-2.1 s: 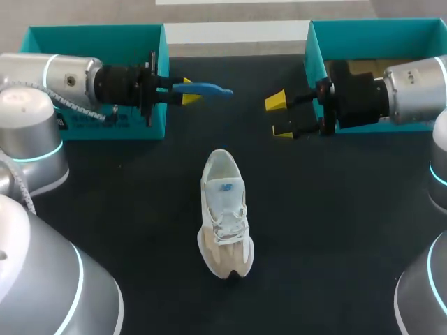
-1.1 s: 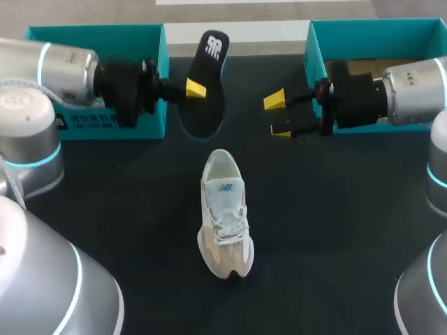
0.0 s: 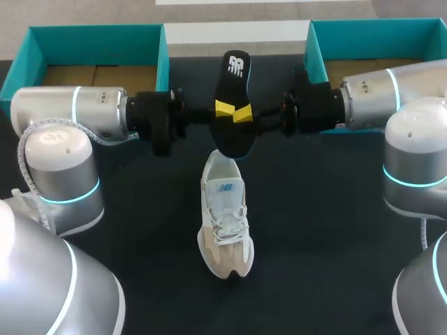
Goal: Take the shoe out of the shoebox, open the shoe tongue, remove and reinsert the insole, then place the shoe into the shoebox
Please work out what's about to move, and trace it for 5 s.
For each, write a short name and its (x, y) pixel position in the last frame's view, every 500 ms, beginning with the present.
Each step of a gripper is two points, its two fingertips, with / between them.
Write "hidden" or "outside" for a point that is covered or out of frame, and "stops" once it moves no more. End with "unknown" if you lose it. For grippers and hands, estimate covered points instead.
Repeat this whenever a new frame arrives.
black insole with blue underside: (233, 106) (235, 100) (237, 102) (240, 95) (240, 86) (233, 82) (233, 84) (230, 95) (226, 105) (222, 116) (219, 128)
robot's left gripper: (233, 115)/(233, 117) (235, 110)/(235, 112) (237, 110)/(237, 112) (226, 98)/(225, 118) (195, 106)/(191, 145) (194, 105)/(189, 144) (185, 119)/(178, 159) (183, 142)/(176, 180) (186, 162)/(180, 198) (185, 160)/(183, 196) (184, 158)/(183, 194)
robot's right gripper: (233, 122)/(235, 130) (231, 120)/(233, 129) (232, 124)/(233, 126) (236, 121)/(236, 122) (233, 117)/(234, 117) (228, 118)/(228, 118) (229, 122)/(230, 122) (227, 131)/(227, 130) (225, 133)/(225, 132) (218, 150)/(218, 149) (217, 160)/(217, 159)

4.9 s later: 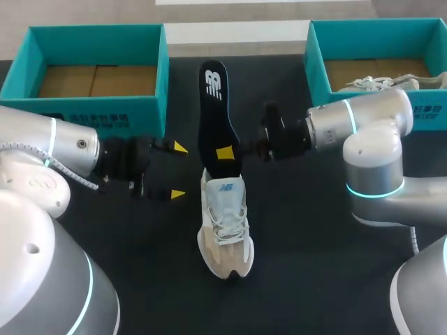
black insole with blue underside: (219, 124) (217, 140) (216, 155) (220, 153) (221, 152) (219, 156) (218, 168) (220, 170) (220, 178) (220, 184) (222, 184)
robot's right gripper: (218, 157)/(218, 156) (215, 172)/(215, 171) (214, 189)/(214, 188) (214, 186)/(215, 184) (213, 179)/(215, 174) (212, 172)/(212, 172) (212, 192)/(212, 192) (214, 181)/(215, 180) (218, 177)/(218, 177) (215, 199)/(215, 198) (219, 187)/(219, 186)

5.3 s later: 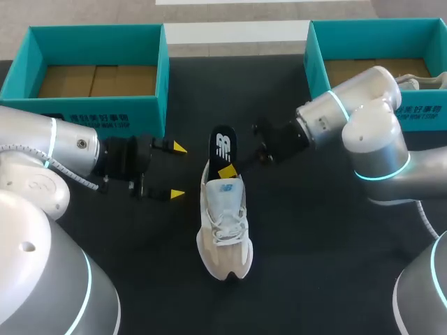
black insole with blue underside: (223, 184) (223, 192) (224, 202) (225, 202) (223, 209) (222, 215) (227, 211) (228, 211) (227, 212) (225, 205) (222, 201)
robot's right gripper: (220, 179)/(220, 179) (218, 194)/(218, 194) (216, 199)/(216, 199) (222, 185)/(222, 184) (216, 202)/(216, 202) (215, 202)/(216, 201) (217, 187)/(219, 186) (224, 181)/(226, 180) (231, 191)/(233, 191) (228, 182)/(228, 182) (219, 177)/(220, 177)

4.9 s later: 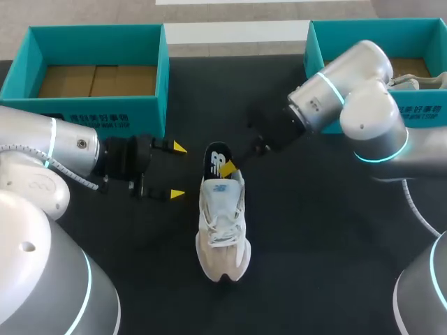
black insole with blue underside: (221, 200) (226, 202) (226, 200) (226, 197) (224, 189) (224, 191) (223, 191) (223, 191) (223, 187) (224, 185) (225, 194)
robot's right gripper: (221, 177)/(221, 177) (222, 184)/(223, 183) (228, 190)/(230, 189) (226, 188)/(226, 187) (224, 174)/(224, 174) (223, 183)/(224, 183) (219, 195)/(220, 195) (218, 193)/(218, 193) (220, 188)/(220, 188) (219, 181)/(219, 182) (221, 198)/(221, 198)

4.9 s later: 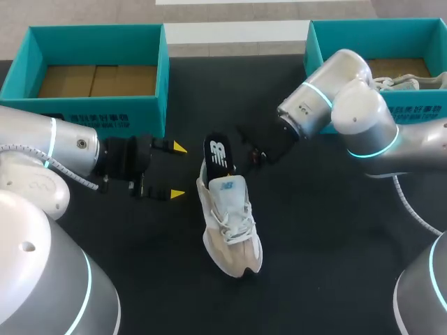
black insole with blue underside: (225, 192) (226, 200) (226, 199) (225, 204) (226, 211) (227, 207) (226, 208) (227, 211) stops
robot's right gripper: (221, 194)/(221, 194) (221, 204)/(221, 204) (221, 190)/(222, 191) (222, 194)/(222, 194) (220, 203)/(220, 203) (220, 188)/(222, 189) (221, 181)/(221, 181) (217, 196)/(218, 196) (216, 185)/(218, 186) (217, 172)/(220, 172) (227, 165)/(230, 164)

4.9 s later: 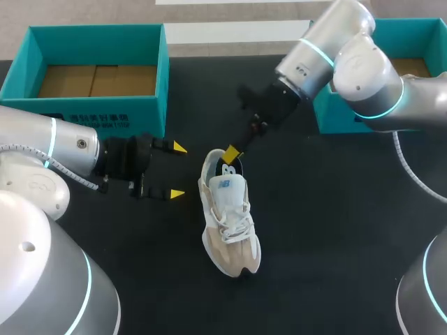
robot's left gripper: (184, 158)/(182, 194) (184, 158)/(182, 194) (184, 158)/(182, 194) (184, 158)/(182, 194) (184, 158)/(182, 194) (184, 158)/(182, 194) (184, 158)/(182, 194) (184, 158)/(182, 194) (168, 141)/(168, 177) (145, 124)/(143, 161) (141, 120)/(140, 157)
robot's right gripper: (226, 165)/(228, 164) (230, 169)/(230, 168) (217, 170)/(217, 170) (214, 171)/(214, 171) (215, 168)/(215, 168) (216, 168)/(216, 168) (215, 167)/(217, 166) (219, 141)/(222, 139) (235, 145)/(235, 145) (237, 150)/(237, 150) (238, 152)/(238, 152)

